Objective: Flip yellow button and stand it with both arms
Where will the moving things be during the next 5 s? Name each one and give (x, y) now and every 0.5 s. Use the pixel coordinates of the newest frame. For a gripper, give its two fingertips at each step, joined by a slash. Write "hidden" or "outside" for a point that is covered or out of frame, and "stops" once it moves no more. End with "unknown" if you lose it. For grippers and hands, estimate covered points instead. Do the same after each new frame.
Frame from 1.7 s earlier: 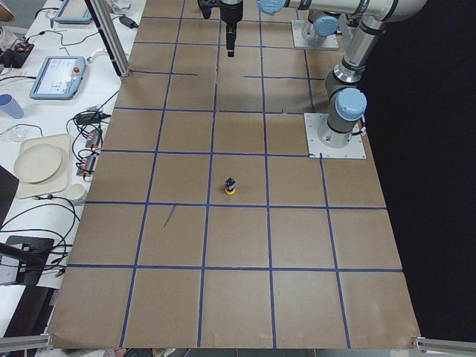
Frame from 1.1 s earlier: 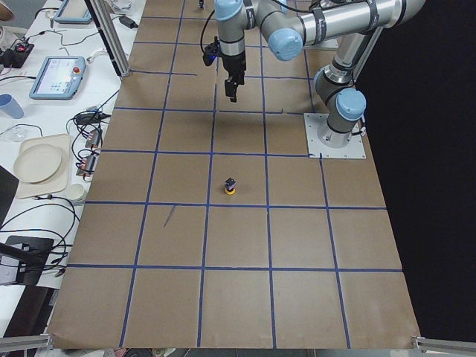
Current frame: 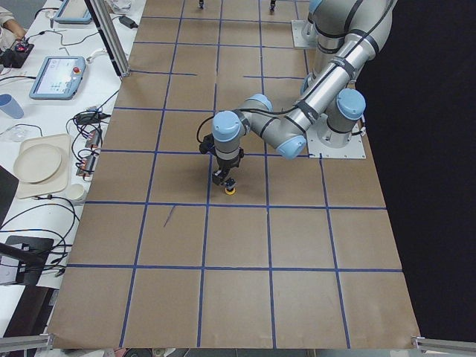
yellow button with black body: (231, 186) (231, 186) (231, 186) (231, 186) (229, 186) (229, 178) (230, 143) (228, 99) (222, 48) hidden hidden
robot's left gripper: (224, 182)/(237, 166) (225, 185)/(239, 170) (222, 189)/(236, 174) (225, 189)/(238, 175) (228, 188)/(236, 180) (227, 186)/(233, 179) (230, 156)/(236, 149) (226, 101)/(230, 92) (221, 52)/(223, 43) (225, 10)/outside outside

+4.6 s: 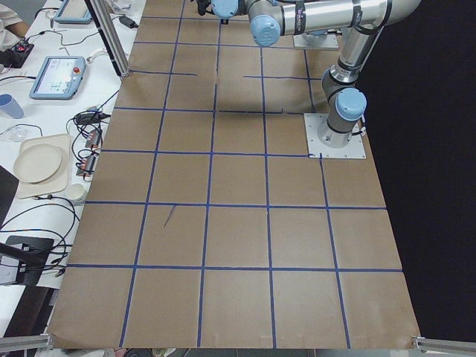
robot's left gripper: (226, 1)/outside outside outside outside outside outside outside outside outside outside outside

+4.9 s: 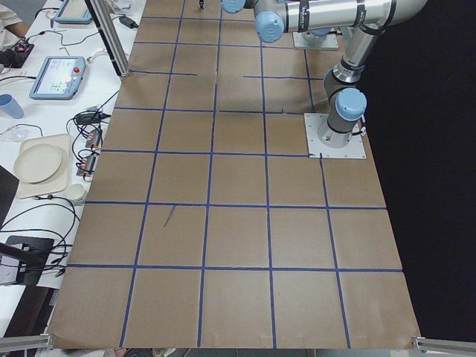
robot's left gripper: outside outside outside (226, 34)/(222, 13) (230, 60)/(231, 45) (229, 56)/(231, 43) (228, 51)/(230, 37) stops
robot's right gripper: outside outside outside outside outside outside outside outside outside (242, 2)/(236, 1) (242, 3)/(236, 3)

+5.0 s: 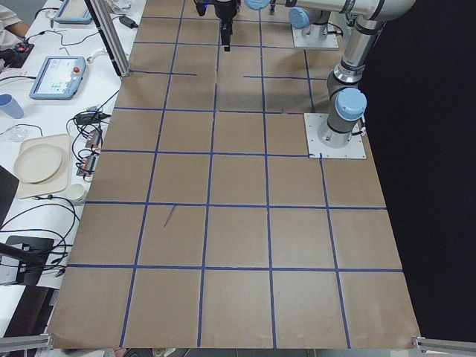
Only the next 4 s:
robot's right gripper: (242, 3)/(236, 3) (244, 3)/(235, 3) outside outside outside outside outside outside outside

